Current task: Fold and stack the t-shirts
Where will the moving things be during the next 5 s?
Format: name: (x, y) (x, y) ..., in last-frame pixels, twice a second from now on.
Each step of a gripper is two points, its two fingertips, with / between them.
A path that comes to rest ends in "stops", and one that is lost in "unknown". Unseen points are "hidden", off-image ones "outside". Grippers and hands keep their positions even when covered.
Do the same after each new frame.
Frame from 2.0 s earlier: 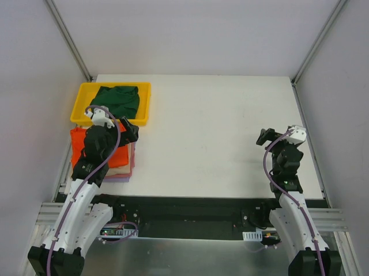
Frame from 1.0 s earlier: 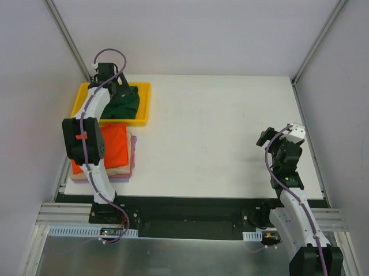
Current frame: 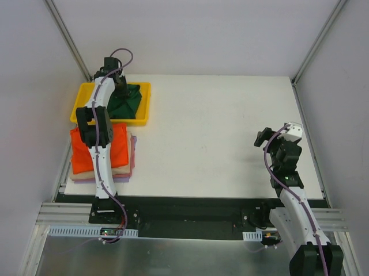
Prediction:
dark green t-shirt: (119, 102) (173, 91) (212, 136) (210, 149) (210, 149) (210, 149) (210, 149) (211, 147) (220, 145) (231, 148) (236, 150)
robot's left gripper: (128, 97)/(129, 97) (176, 72)/(177, 73) (183, 103)/(199, 106) (147, 144)/(168, 144) (140, 153)/(159, 150) (130, 154)/(148, 148) (131, 155)/(149, 148) (132, 156)/(149, 149) (144, 155)/(161, 150) (164, 150)/(179, 149) (177, 157)/(190, 162)
robot's right gripper: (260, 132)/(279, 137) (259, 129)/(278, 134) (263, 129)/(282, 134) (237, 139)/(255, 141) (196, 176)/(212, 165) (183, 185)/(196, 176) (185, 186)/(191, 182) (200, 180)/(200, 180) (233, 155)/(233, 155) (266, 154)/(266, 154) (264, 158)/(264, 158)

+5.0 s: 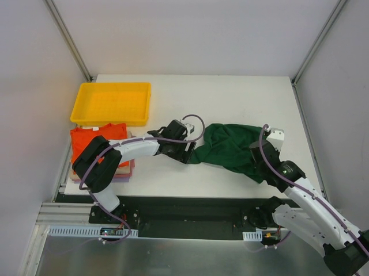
dark green t-shirt: (236, 150) (236, 150) (237, 149) (212, 142) (195, 133) (202, 142) stops
robot's left gripper: (178, 156)/(190, 162) (189, 160)/(191, 161) (189, 151)/(189, 152) (151, 97)/(152, 97) (125, 86)/(126, 86) (155, 89)/(155, 89) (165, 100)/(183, 98) (163, 149)/(183, 149) (168, 175)/(179, 174) (172, 178)/(180, 177) (175, 179)/(176, 179)
robot's right gripper: (264, 158)/(264, 158) (263, 158)/(263, 158) (266, 155)/(266, 155) (291, 120)/(291, 120) (313, 109)/(313, 109) (286, 123)/(286, 123) (278, 135)/(278, 135) (273, 144)/(273, 144) stops

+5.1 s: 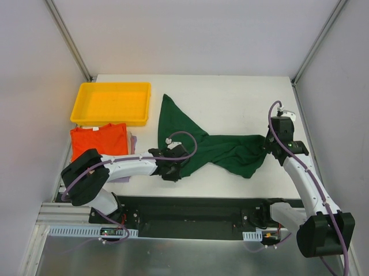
dark green t-shirt: (204, 144) (208, 144) (215, 139) (201, 128) (228, 148) (209, 152) (211, 153) (211, 153) (214, 145) (219, 133) (220, 129)
robot's left gripper: (175, 179)/(176, 179) (169, 155)/(170, 155) (135, 96)/(135, 96) (90, 84)/(91, 84) (111, 68)/(112, 68) (160, 90)/(174, 91) (155, 97)/(175, 97) (156, 134)/(175, 132) (160, 133)/(177, 129) (167, 120)/(183, 114) (162, 120)/(179, 116)
robot's right gripper: (271, 143)/(271, 143) (273, 142)/(273, 142) (299, 106)/(299, 106) (365, 95)/(365, 95) outside (275, 80)/(277, 80) (260, 102)/(281, 104) (248, 145)/(266, 152) (251, 138)/(267, 146) (255, 113)/(270, 119) (260, 109)/(277, 113)

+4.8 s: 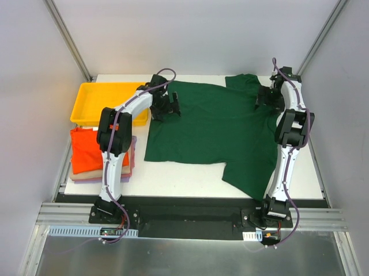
robot's left gripper: (165, 120)/(181, 115) (149, 139)/(168, 134) (140, 160)/(151, 153) (143, 160)/(150, 155) (144, 160)/(149, 156) (147, 156)/(149, 155) (148, 155)/(149, 155) (148, 155)/(149, 155) (148, 156)/(149, 155) (148, 158)/(148, 158) (147, 162)/(148, 162)
robot's right gripper: (256, 110)/(272, 114) (265, 115)/(285, 121) (251, 149)/(270, 156) (251, 153)/(270, 160) (253, 156)/(272, 163) (254, 156)/(273, 164) (244, 171)/(264, 176) (243, 187)/(259, 197) (249, 188)/(255, 192) (252, 186)/(252, 186) (261, 184)/(261, 184)

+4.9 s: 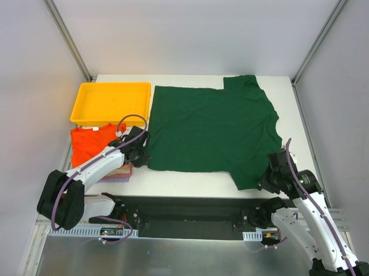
dark green t-shirt: (219, 132) (218, 127) (218, 123) (218, 119) stops
robot's left gripper: (147, 162)/(148, 162) (149, 154)/(150, 153) (150, 138)/(151, 138) (151, 130)/(152, 130) (149, 128)/(151, 128) (146, 128)/(163, 118) (151, 136)/(169, 129) (151, 138)/(169, 131) (149, 142)/(167, 135) stops
robot's right gripper: (260, 184)/(260, 184) (262, 170)/(262, 170) (265, 148)/(265, 148) (262, 132)/(262, 132) (260, 123)/(260, 123) (247, 121)/(264, 130) (237, 134)/(252, 143) (230, 125)/(245, 133) (230, 123)/(245, 130) (233, 133)/(249, 140) (237, 138)/(244, 141)

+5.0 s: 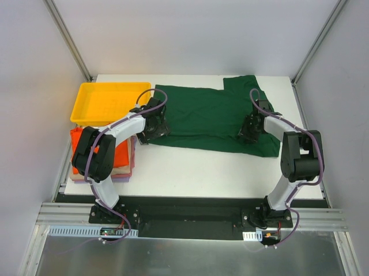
dark green t-shirt: (219, 118) (219, 118) (219, 118) (219, 118) (218, 125) (217, 143) (217, 153) (216, 156) (212, 159) stops
robot's left gripper: (148, 142)/(166, 135) (147, 141)/(165, 134) (146, 140)/(164, 133) (150, 131)/(168, 124) (156, 135)/(174, 130) (152, 166)/(171, 161) (152, 180)/(171, 174) (150, 182)/(169, 176) (139, 184)/(159, 177) (141, 163)/(162, 157) (147, 123)/(164, 118)
robot's right gripper: (238, 138)/(243, 141) (241, 137)/(241, 137) (233, 116)/(237, 117) (233, 120)/(252, 122) (237, 139)/(254, 144) (242, 161)/(260, 168) (246, 172)/(264, 181) (248, 175)/(266, 184) (251, 176)/(270, 186) (253, 162)/(272, 172) (254, 131)/(273, 136)

